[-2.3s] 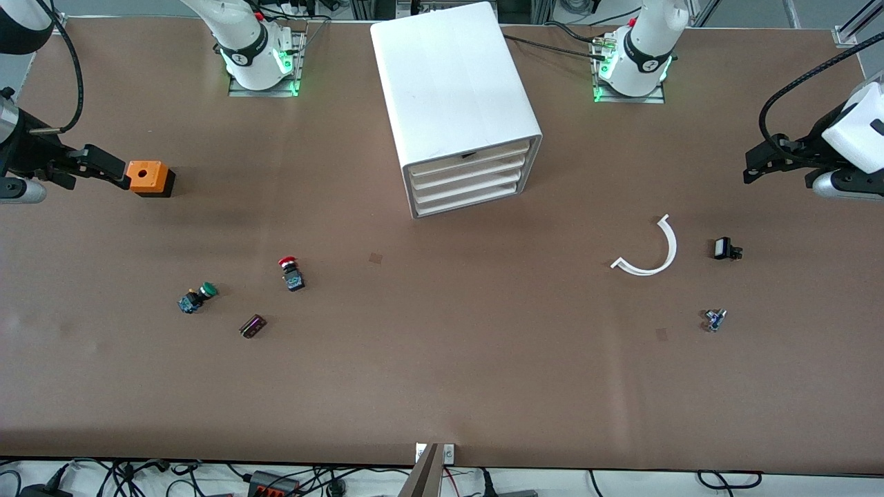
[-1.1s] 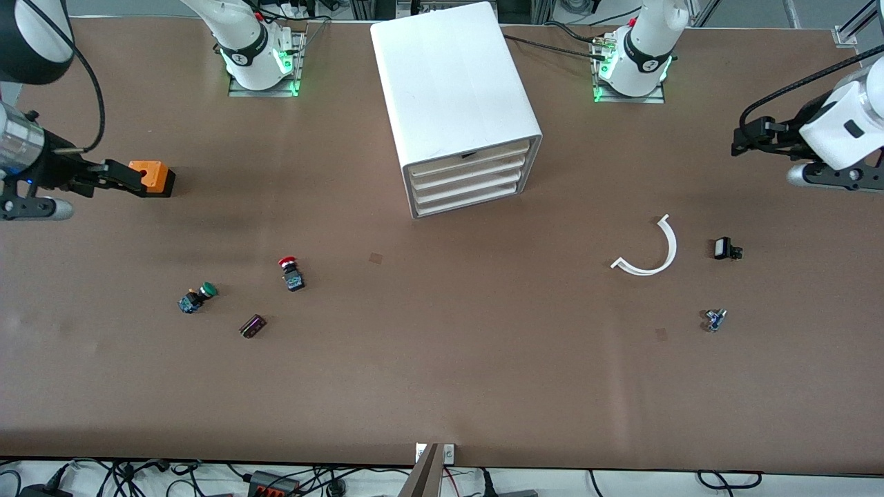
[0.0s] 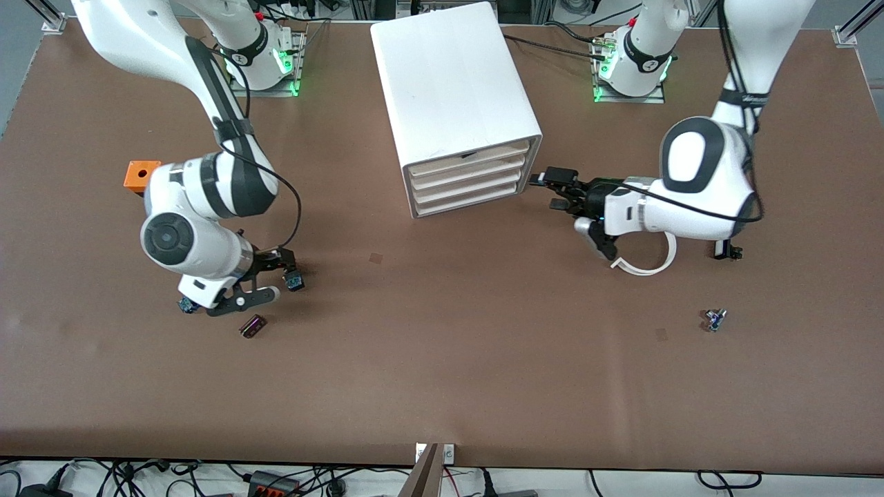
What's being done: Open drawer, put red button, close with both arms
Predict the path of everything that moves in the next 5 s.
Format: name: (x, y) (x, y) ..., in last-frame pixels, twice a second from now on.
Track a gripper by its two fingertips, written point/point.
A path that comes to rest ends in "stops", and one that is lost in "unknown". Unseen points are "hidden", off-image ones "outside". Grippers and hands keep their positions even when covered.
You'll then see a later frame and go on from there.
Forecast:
white drawer: (460, 131) (460, 131) (460, 131) (460, 131) (464, 149) (473, 183) (477, 195) stops
robot's left gripper: (530, 180)/(549, 203) (506, 177)/(516, 198) (495, 170)/(498, 184) (487, 164)/(489, 172) (489, 172)/(489, 175) (499, 220)/(500, 224) (522, 237)/(529, 253) (556, 233)/(581, 243) (635, 247)/(676, 257) (653, 264)/(696, 273) (652, 266)/(695, 275)
robot's right gripper: (245, 275)/(284, 265) (268, 284)/(303, 270) (273, 283)/(306, 269) (278, 282)/(309, 268) (288, 281)/(302, 275) (288, 304)/(303, 297) (306, 306)/(324, 296) (390, 263)/(408, 253) (446, 234)/(463, 225) (464, 222)/(480, 214) (464, 222)/(480, 216)

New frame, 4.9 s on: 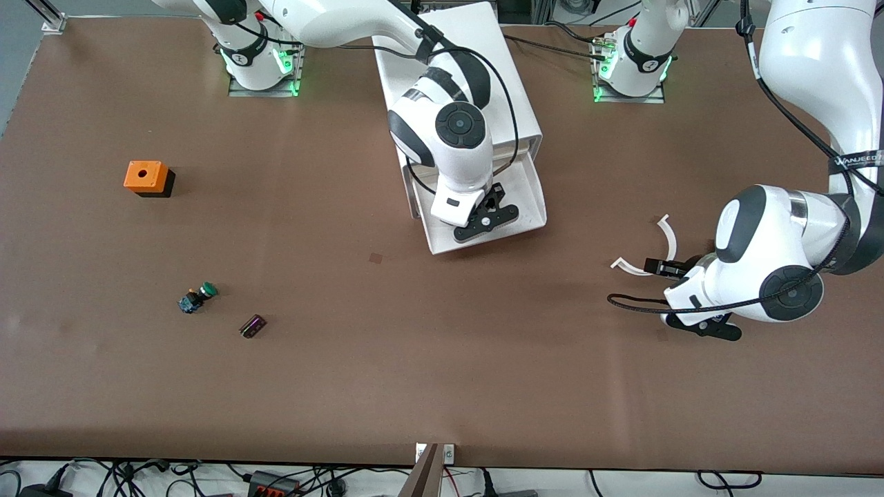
red push button: hidden hidden (475, 211) (475, 211) (475, 211) (475, 209) (469, 187) (464, 171) hidden hidden hidden
white drawer: (477, 195) (477, 195) (477, 195) (477, 195) (477, 195) (476, 193) (470, 170) (465, 151) (462, 141) (460, 131) (460, 131)
robot's left gripper: (652, 266)/(695, 275) (652, 267)/(695, 275) (651, 269)/(695, 277) (610, 289)/(653, 289) (524, 290)/(562, 282) (480, 262)/(516, 252) (463, 230)/(499, 220) (456, 198)/(493, 189) (457, 191)/(493, 182) (456, 189)/(493, 181) (463, 195)/(500, 186)
robot's right gripper: (463, 223)/(479, 216) (467, 220)/(483, 213) (455, 227)/(494, 212) (354, 263)/(401, 259) (233, 296)/(279, 298) (155, 303)/(202, 304) (113, 276)/(162, 278) (67, 234)/(117, 237) (63, 220)/(115, 222) (73, 205)/(124, 207) (79, 195)/(130, 196)

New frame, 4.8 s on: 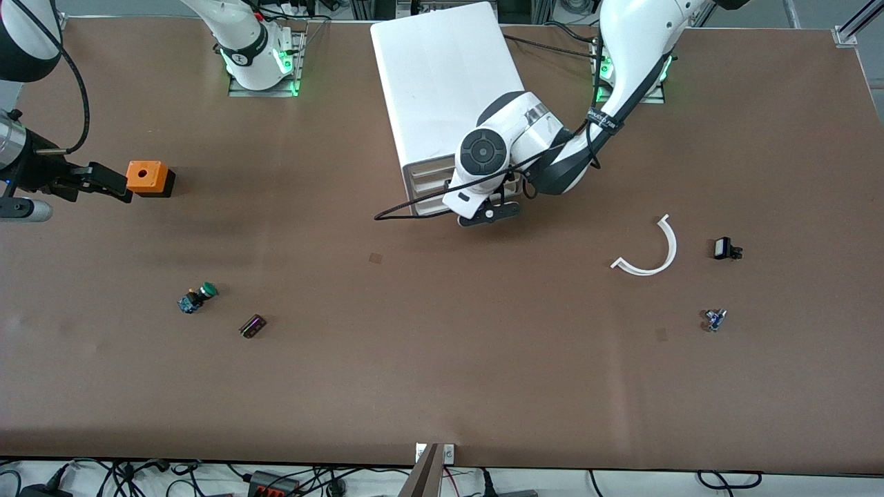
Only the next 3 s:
robot's left gripper: (459, 190)/(495, 181) (522, 228)/(563, 222) (632, 251)/(679, 249) (711, 221)/(767, 223) (749, 205)/(807, 206) (745, 188)/(801, 189) (736, 181)/(793, 184)

